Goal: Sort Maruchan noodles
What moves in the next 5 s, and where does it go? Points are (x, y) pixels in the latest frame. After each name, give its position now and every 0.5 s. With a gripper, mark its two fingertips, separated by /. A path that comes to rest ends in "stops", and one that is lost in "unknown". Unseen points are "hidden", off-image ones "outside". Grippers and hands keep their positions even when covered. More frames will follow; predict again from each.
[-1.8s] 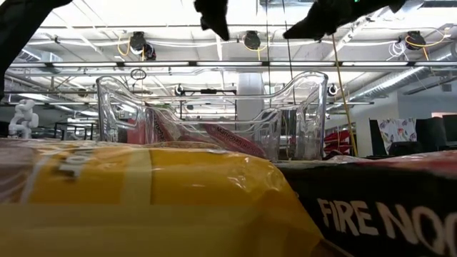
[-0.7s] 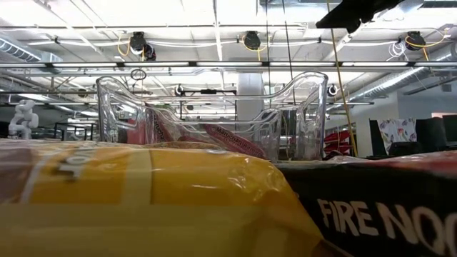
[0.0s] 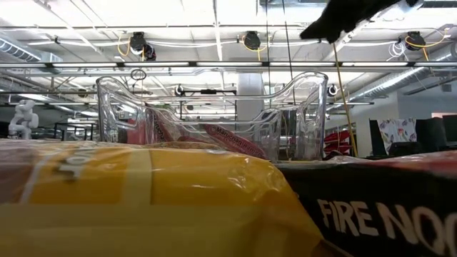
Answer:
clear plastic bin: (213, 136) (213, 136) (213, 136) (213, 136) (213, 136) (213, 136) (226, 136) stops
pink Maruchan noodle packet: (232, 141) (232, 141) (232, 141) (232, 141) (232, 141) (232, 141) (245, 142) (234, 143) stops
pink Maruchan noodle packet: (164, 133) (164, 133) (164, 133) (164, 133) (164, 133) (164, 133) (174, 131) stops
robot's right gripper: (303, 34)/(303, 34) (261, 48)/(261, 48) (217, 52)/(217, 52) (212, 86)/(212, 86) (219, 94)/(219, 94) (247, 115)/(247, 115) (273, 143)/(273, 143) (252, 143)/(252, 143) (242, 127)/(242, 127) (237, 87)/(237, 87) (215, 82)/(215, 82)

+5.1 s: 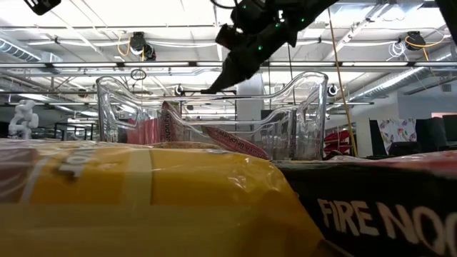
robot's left gripper: outside outside outside outside outside outside outside (63, 10)/(63, 9) (63, 32)/(62, 32) (67, 41)/(65, 37) (89, 68)/(83, 67)
robot's right gripper: (213, 90)/(212, 90) (215, 97)/(214, 97) (212, 107)/(211, 106) (219, 118)/(217, 117) (216, 79)/(216, 79) (257, 35)/(257, 35) (276, 32)/(276, 33) stops

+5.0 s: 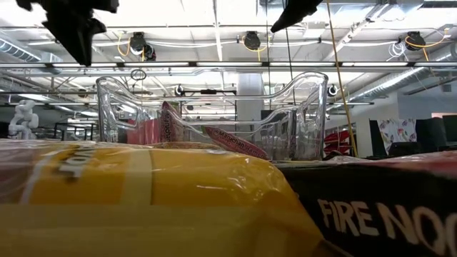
robot's left gripper: (89, 68)/(83, 67) (78, 113)/(72, 114) (95, 123)/(92, 124) (90, 132)/(89, 132) (98, 140)/(97, 141) (101, 138)/(99, 139) (102, 139)/(98, 140) (90, 147)/(85, 149) (96, 145)/(92, 147) (99, 148)/(95, 149) (103, 153)/(99, 155)

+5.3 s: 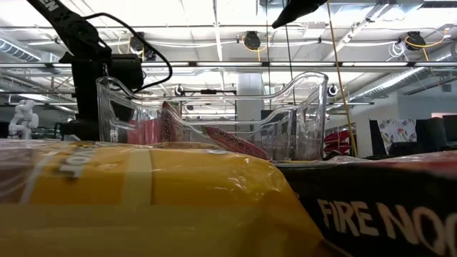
robot's left gripper: (103, 158)/(99, 161) (108, 151)/(104, 154) (110, 151)/(107, 154) (111, 160)/(108, 163) (107, 165)/(104, 168) (106, 165)/(103, 168) (104, 166)/(103, 168) (102, 168)/(102, 168) (99, 156)/(99, 156) (111, 130)/(111, 130) (117, 106)/(117, 106)

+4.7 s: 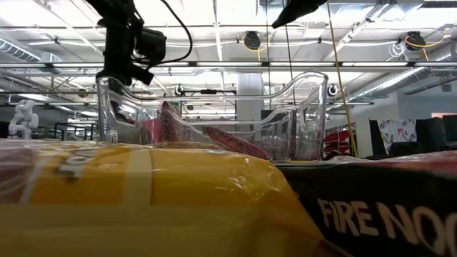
dark red and cream noodle packet: (129, 134) (127, 123) (126, 116) (134, 101) (149, 84) (161, 74) (188, 79) (205, 105) (199, 108) (192, 109) (192, 110)
robot's left gripper: (113, 118)/(113, 118) (119, 102)/(119, 102) (120, 94)/(120, 94) (128, 79)/(128, 79) (146, 56)/(146, 56) (164, 51)/(164, 51) (184, 53)/(184, 53) (198, 81)/(198, 81) stops
robot's right gripper: (275, 27)/(275, 27) (274, 38)/(273, 38) (273, 43)/(273, 43) stops

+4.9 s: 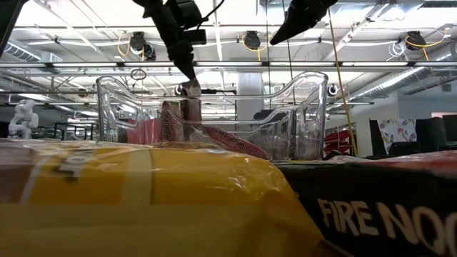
dark red and cream noodle packet: (191, 110) (198, 109) (199, 109) (199, 128) (192, 133) (187, 137) stops
robot's left gripper: (196, 83)/(196, 83) (198, 82)/(198, 82) (198, 81)/(198, 81) (193, 99)/(193, 99) (182, 107)/(182, 107) (179, 108)/(179, 108) (175, 97)/(175, 97) (151, 38)/(150, 36) outside outside outside
robot's right gripper: (273, 43)/(273, 43) (273, 43)/(273, 43) (273, 43)/(273, 43) (273, 43)/(273, 43) (273, 43)/(273, 43) (273, 43)/(273, 43) (272, 42)/(271, 42) (281, 23)/(281, 23) (300, 27)/(299, 28) (338, 21)/(338, 24) (386, 33)/(388, 39)

